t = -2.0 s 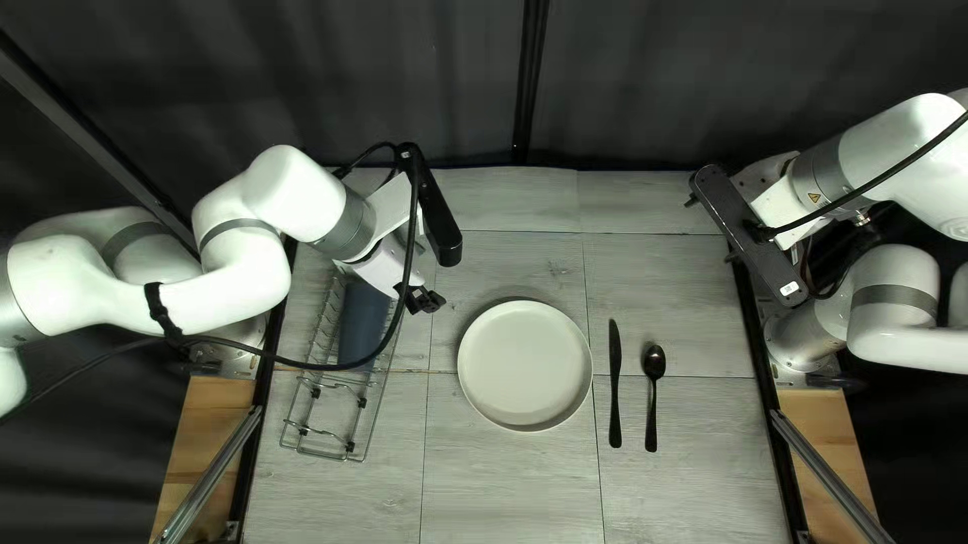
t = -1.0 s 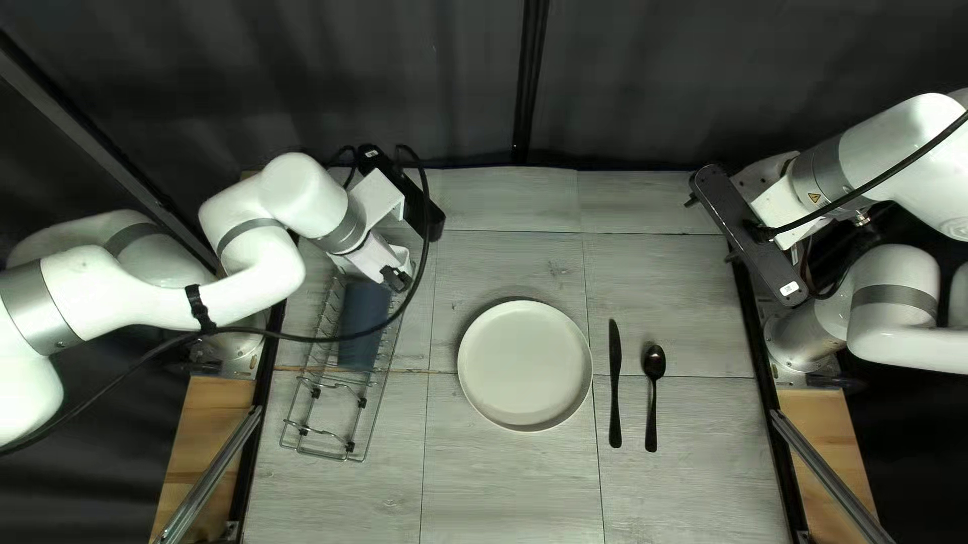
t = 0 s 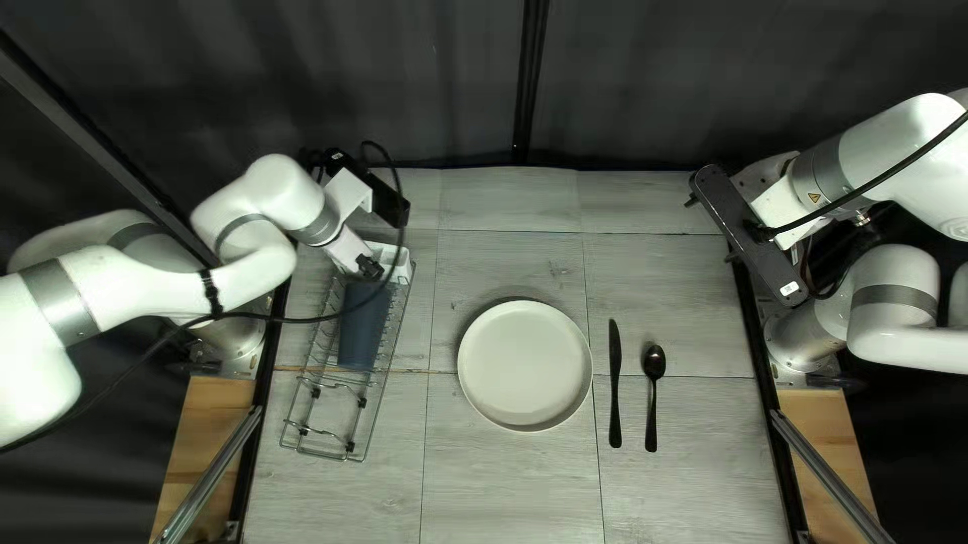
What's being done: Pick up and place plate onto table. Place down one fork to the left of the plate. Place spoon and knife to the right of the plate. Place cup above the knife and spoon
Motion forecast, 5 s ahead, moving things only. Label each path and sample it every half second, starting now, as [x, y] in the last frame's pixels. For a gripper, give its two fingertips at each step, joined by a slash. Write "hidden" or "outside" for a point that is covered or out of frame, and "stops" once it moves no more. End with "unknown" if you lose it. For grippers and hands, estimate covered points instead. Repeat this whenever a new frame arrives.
robot's left gripper: [346, 249]/[374, 273] [348, 243]/[384, 273] [350, 242]/[383, 273] [346, 233]/[371, 269] [358, 235]/[371, 278] [357, 235]/[356, 282] [345, 240]/[334, 286] [341, 233]/[321, 278] [331, 217]/[311, 261] [328, 218]/[302, 261] [323, 206]/[304, 251]

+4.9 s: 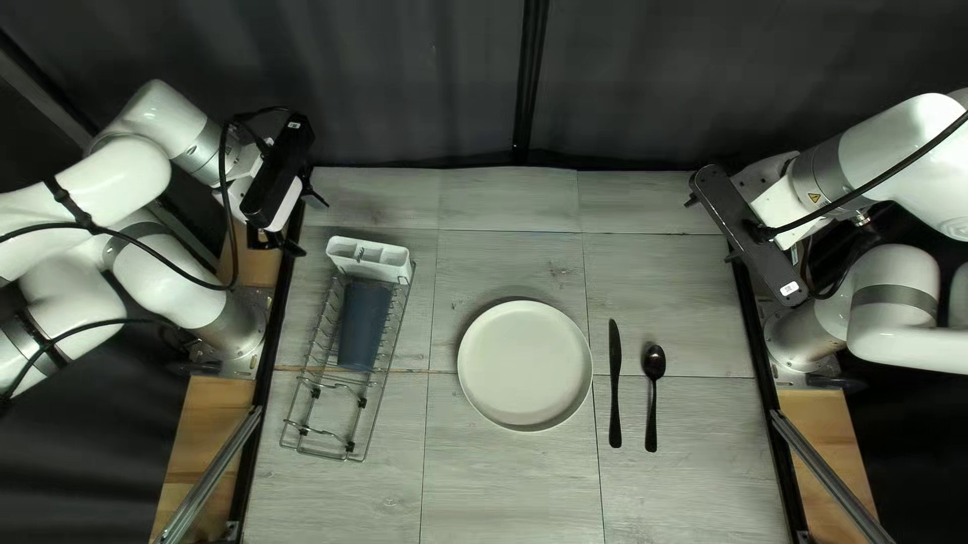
robot's left gripper: [320, 208]/[298, 253] [335, 202]/[323, 248] [345, 196]/[329, 241] [353, 199]/[339, 245] [368, 200]/[356, 246] [378, 204]/[367, 250] [366, 211]/[354, 259] [372, 226]/[356, 274] [375, 234]/[357, 279] [366, 261]/[366, 262] [368, 260]/[368, 260]

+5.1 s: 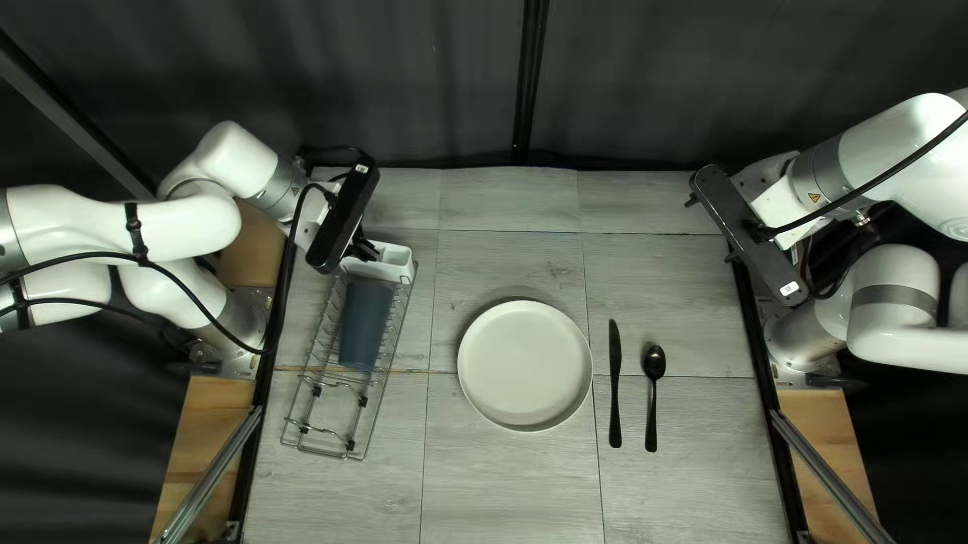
metal fork: [366, 263] [366, 263] [366, 263] [366, 263] [366, 263] [367, 263] [368, 262] [372, 261] [382, 261] [391, 260] [404, 288]
robot's left gripper: [370, 257]/[370, 257] [375, 256]/[375, 256] [376, 234]/[354, 281] [367, 232]/[344, 276] [375, 233]/[349, 274] [370, 255]/[370, 255] [369, 254]/[369, 254] [378, 225]/[378, 225] [386, 199]/[386, 199] [418, 222]/[418, 222] [435, 246]/[435, 246]

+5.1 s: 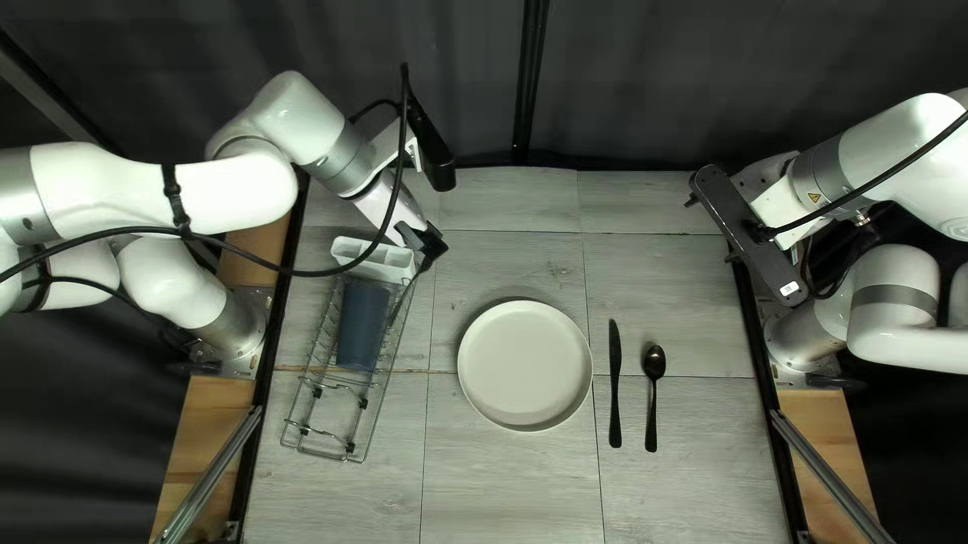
metal fork: [407, 295] [427, 315] [449, 332] [457, 377] [454, 387] [447, 384] [441, 381] [435, 378] [432, 369] [431, 364] [427, 361]
robot's left gripper: [435, 247]/[435, 247] [456, 275]/[456, 275] [465, 282]/[465, 282] [472, 329]/[472, 329] [462, 339]/[462, 339] [446, 343]/[446, 343] [438, 344]/[438, 344] [439, 340]/[439, 340] [438, 331]/[438, 331] [437, 327]/[437, 327] [423, 322]/[447, 325]

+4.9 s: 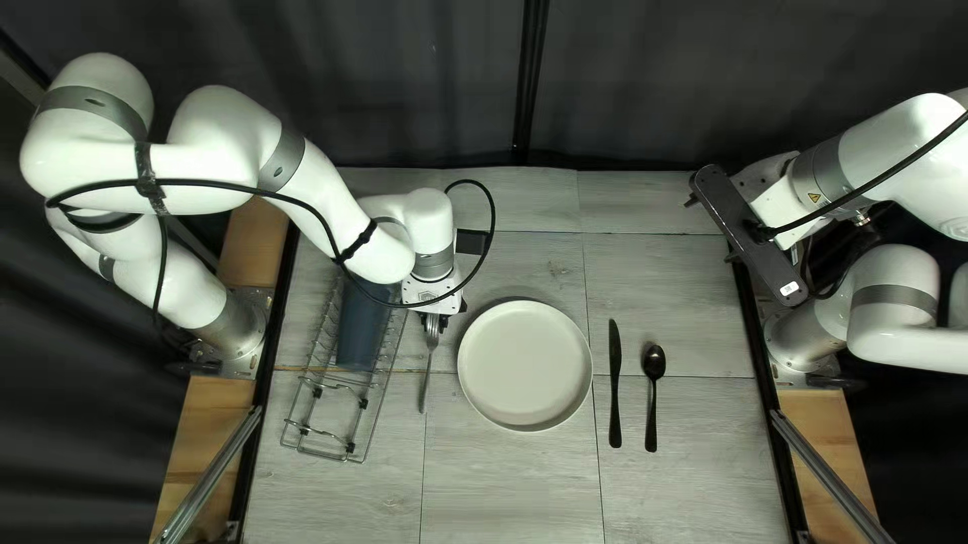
dark blue cup: [361, 323] [361, 323] [361, 323] [361, 323] [361, 323] [361, 323] [361, 323] [361, 323] [358, 323] [366, 323] [405, 323]
robot's left gripper: [431, 324]/[439, 325] [413, 315]/[459, 320] [413, 307]/[462, 310] [371, 323]/[421, 325] [342, 332]/[392, 332] [335, 336]/[384, 336] [331, 335]/[379, 335] [334, 335]/[382, 335] [357, 337]/[357, 337] [359, 337]/[359, 337] [398, 336]/[398, 336]

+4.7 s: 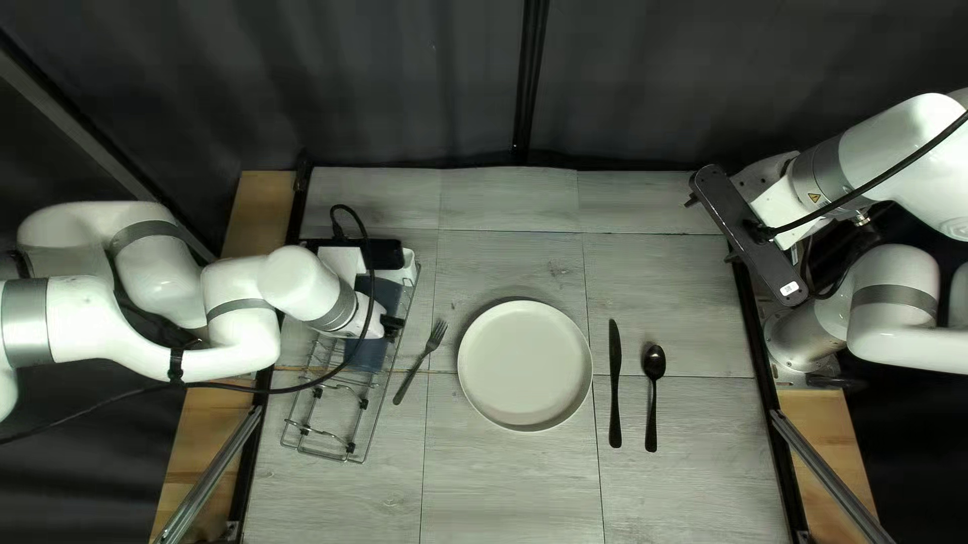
dark blue cup: [372, 322] [430, 324] [475, 333] [493, 342] [510, 352] [521, 357] [512, 352] [504, 348] [498, 345] [501, 346] [511, 352]
robot's left gripper: [370, 335]/[370, 335] [427, 336]/[427, 336] [472, 344]/[472, 344] [505, 357]/[505, 357] [518, 362]/[518, 362] [496, 353]/[537, 378] [489, 352]/[531, 376] [461, 353]/[504, 376] [417, 366]/[460, 384] [384, 372]/[428, 387] [369, 373]/[412, 388]

